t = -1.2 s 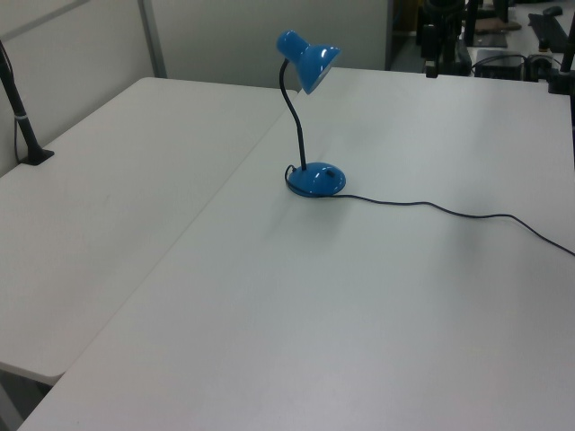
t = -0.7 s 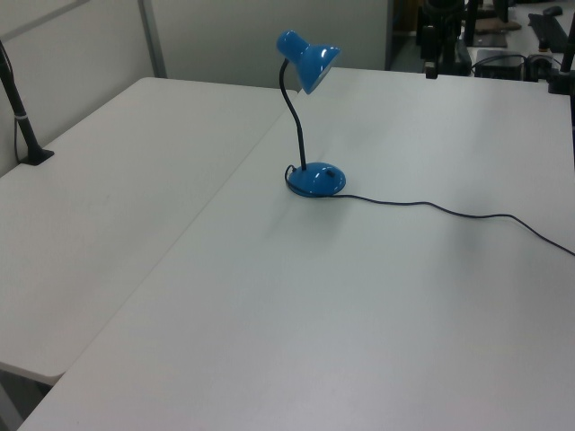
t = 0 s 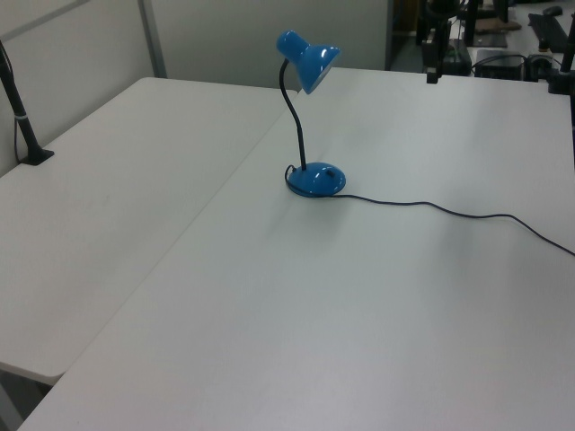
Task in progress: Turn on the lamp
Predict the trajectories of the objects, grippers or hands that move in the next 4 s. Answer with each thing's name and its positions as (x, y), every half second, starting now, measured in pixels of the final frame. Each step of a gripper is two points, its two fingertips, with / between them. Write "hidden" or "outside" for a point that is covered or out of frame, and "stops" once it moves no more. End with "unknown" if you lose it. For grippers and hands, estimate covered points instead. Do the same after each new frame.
gripper: (437, 76)/(433, 82) (393, 103)/(393, 103) (355, 134)/(355, 134) (336, 155)/(336, 155) (328, 164)/(328, 164) (325, 170)/(325, 170) (323, 171)/(323, 171) (319, 170)/(319, 170) (357, 150)/(356, 150)

